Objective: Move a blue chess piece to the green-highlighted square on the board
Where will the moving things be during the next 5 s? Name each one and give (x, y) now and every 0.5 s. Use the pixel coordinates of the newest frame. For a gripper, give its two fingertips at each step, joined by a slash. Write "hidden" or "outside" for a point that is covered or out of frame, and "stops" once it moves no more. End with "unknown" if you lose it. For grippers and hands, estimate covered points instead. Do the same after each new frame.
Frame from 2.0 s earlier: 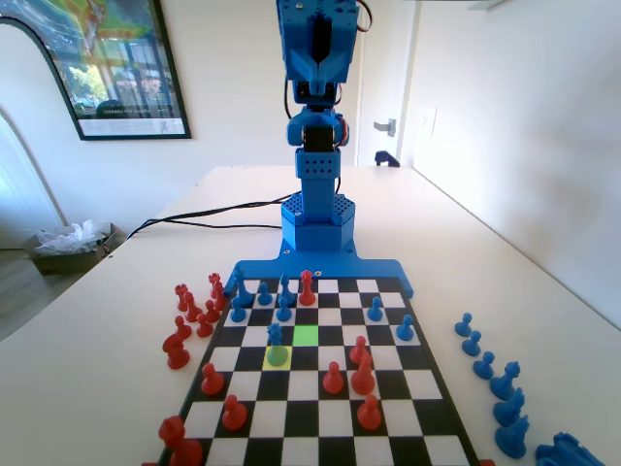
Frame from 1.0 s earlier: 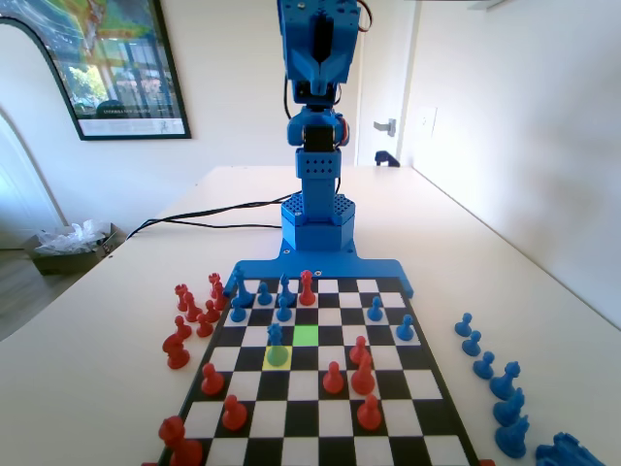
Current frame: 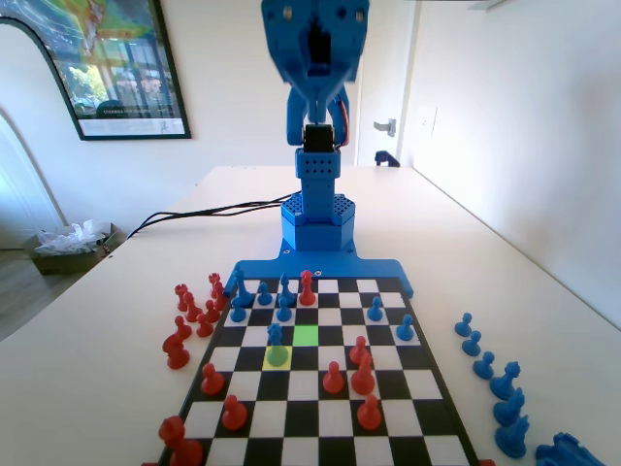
blue chess piece: (277, 347) (277, 347) (277, 347) (277, 347) (277, 347) (277, 347) (277, 347) (277, 347) (279, 342) (285, 331) (310, 312)
gripper: (301, 177)/(301, 177) (261, 248)/(261, 248) (251, 312)/(258, 313) (254, 332)/(268, 335) (272, 335)/(285, 337) (269, 345)/(282, 348) (273, 349)/(286, 351) (270, 354)/(283, 357) (273, 363)/(279, 364) (279, 346)/(285, 347) (305, 324)/(311, 324)

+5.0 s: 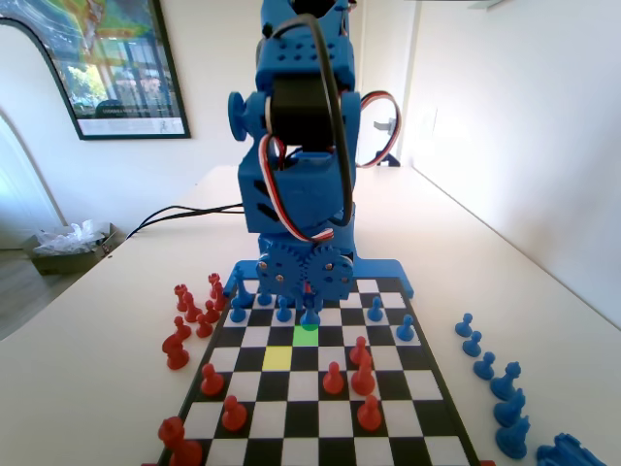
blue chess piece: (310, 312) (305, 322) stops
gripper: (305, 324)/(311, 324) (300, 335)/(306, 335) (298, 338)/(304, 338) (296, 338)/(301, 339) (298, 340)/(304, 340) (299, 342)/(305, 342) (299, 342)/(312, 342) (293, 335)/(307, 336) (291, 279)/(291, 280) (312, 151)/(312, 151) (323, 133)/(323, 133)

